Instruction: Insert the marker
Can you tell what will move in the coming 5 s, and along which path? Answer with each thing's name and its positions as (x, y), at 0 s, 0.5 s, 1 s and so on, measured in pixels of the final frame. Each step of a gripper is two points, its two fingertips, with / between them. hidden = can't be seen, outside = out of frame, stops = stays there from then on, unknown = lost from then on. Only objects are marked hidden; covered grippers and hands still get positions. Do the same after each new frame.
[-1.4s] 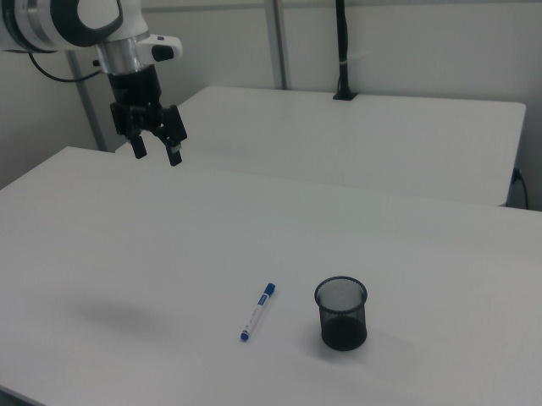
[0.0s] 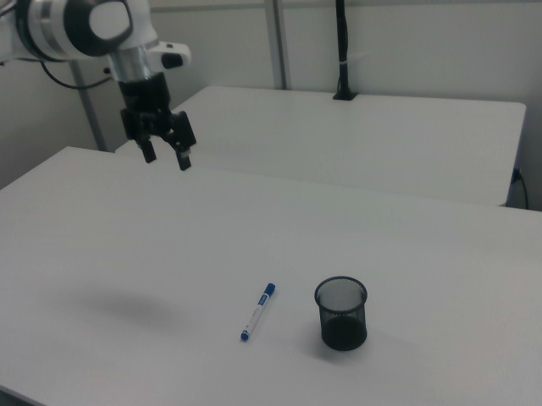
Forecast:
blue and white marker: (258, 311) (258, 311) (258, 311) (257, 311) (256, 311) (255, 305) (260, 286) (290, 278) (321, 270) (350, 264) (344, 293)
gripper: (185, 167)/(153, 161) (237, 205)/(201, 198) (273, 251)/(236, 243) (280, 283)/(248, 276) (278, 294)/(257, 289) (273, 294)/(265, 293) (278, 271)/(270, 270) (315, 224)/(307, 223) (348, 210)/(341, 208) (370, 236)/(362, 234) (374, 252)/(358, 248)

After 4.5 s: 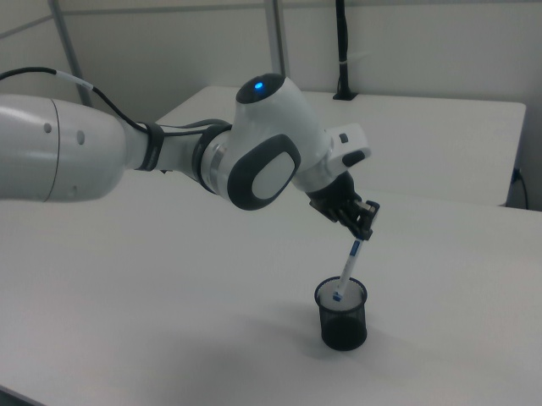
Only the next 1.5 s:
blue and white marker: (350, 263) (345, 291) (342, 304) (342, 304)
gripper: (370, 235)/(362, 233) (374, 252)/(358, 249) (365, 241)/(325, 232) (266, 190)/(230, 182)

